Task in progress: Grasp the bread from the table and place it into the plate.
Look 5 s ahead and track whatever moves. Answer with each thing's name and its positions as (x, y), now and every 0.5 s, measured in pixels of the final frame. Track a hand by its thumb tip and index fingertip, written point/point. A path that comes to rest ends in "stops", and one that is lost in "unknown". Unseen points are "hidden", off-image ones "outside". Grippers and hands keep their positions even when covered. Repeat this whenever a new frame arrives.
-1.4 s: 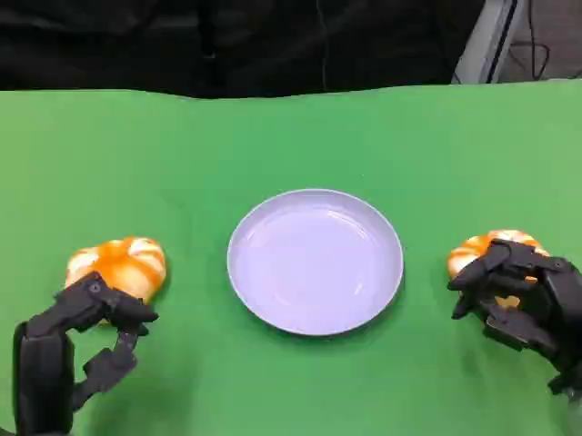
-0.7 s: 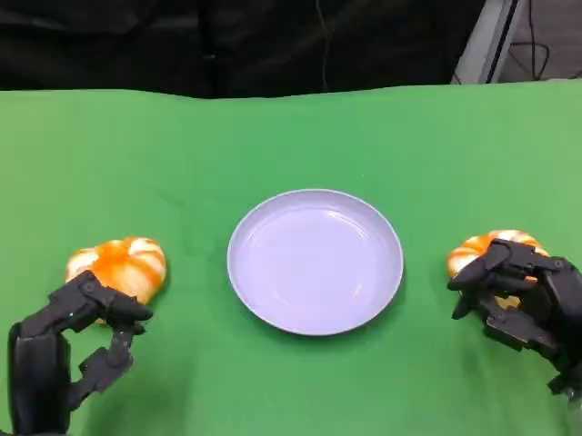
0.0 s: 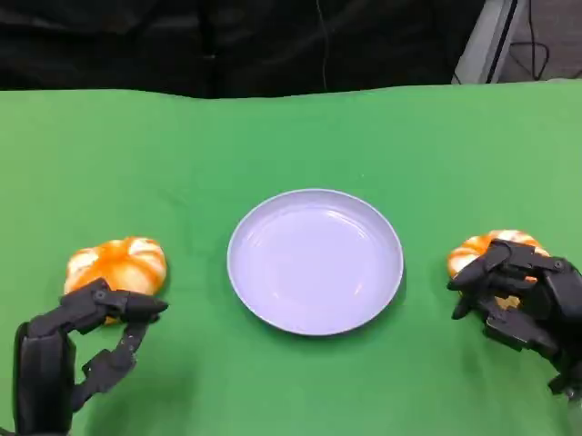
left robot hand: (144, 318)/(168, 305) (154, 326)/(162, 277) (164, 335)/(156, 249) (170, 341)/(151, 227) (160, 337)/(149, 233) (156, 335)/(147, 234) (152, 327)/(145, 230) (151, 316)/(143, 224) (149, 318)/(139, 231) (144, 322)/(135, 240) (141, 321)/(137, 242)

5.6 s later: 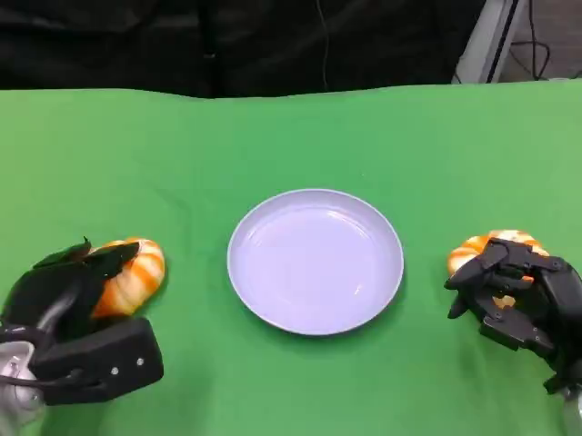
orange striped bread: (115, 278) (115, 278) (115, 276) (115, 275) (118, 270) (136, 258) (149, 242) (169, 232) (211, 219) (243, 225) (262, 223)
left robot hand: (136, 321)/(139, 245) (135, 317)/(142, 250) (130, 310)/(138, 257) (130, 310)/(138, 259) (133, 306)/(140, 254) (149, 299)/(157, 244) (159, 286)/(169, 230) (177, 277)/(189, 222) (216, 264)/(233, 210) (245, 270)/(264, 217) (262, 267)/(283, 217)

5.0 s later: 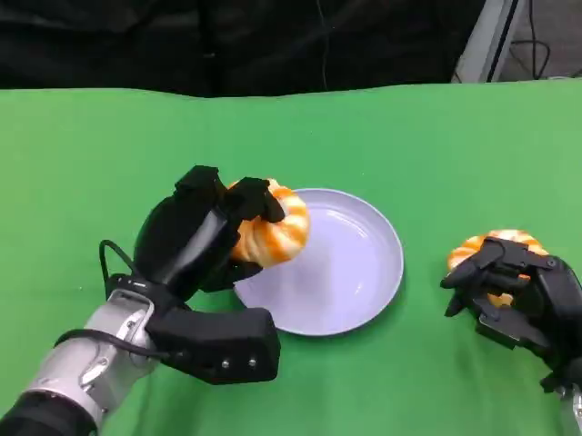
orange striped bread: (262, 223) (280, 223) (294, 238) (307, 250) (316, 253) (323, 258) (325, 258) (322, 250) (321, 248) (321, 246) (324, 241)
left robot hand: (262, 267)/(283, 217) (278, 267)/(301, 218) (290, 280)/(315, 232) (302, 290)/(328, 243) (310, 292)/(338, 244) (311, 298)/(346, 245) (312, 298)/(347, 240) (313, 293)/(344, 228) (314, 290)/(341, 223) (318, 286)/(337, 217) (322, 281)/(336, 208)

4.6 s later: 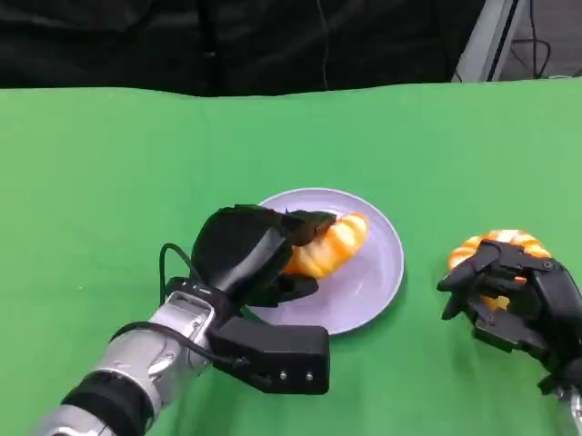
orange striped bread: (321, 245) (325, 240) (329, 239) (335, 259) (342, 279) (347, 295) stops
left robot hand: (318, 285)/(336, 216) (322, 280)/(336, 206) (325, 274)/(334, 196) (320, 270)/(329, 192) (316, 265)/(324, 188) (309, 259)/(314, 182) (283, 251)/(283, 174) (252, 250)/(246, 172) (227, 252)/(218, 174) (207, 258)/(198, 181) (189, 270)/(181, 197)

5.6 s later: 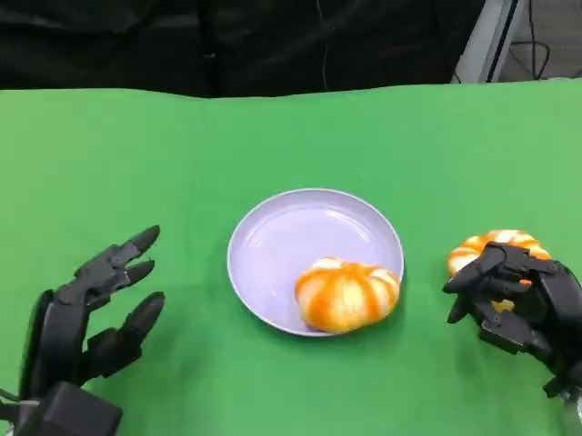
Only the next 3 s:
left robot hand: (163, 293)/(158, 226) (157, 302)/(155, 235) (155, 303)/(160, 259) (152, 304)/(166, 283) (149, 306)/(165, 300) (146, 307)/(158, 304) (144, 306)/(157, 304)

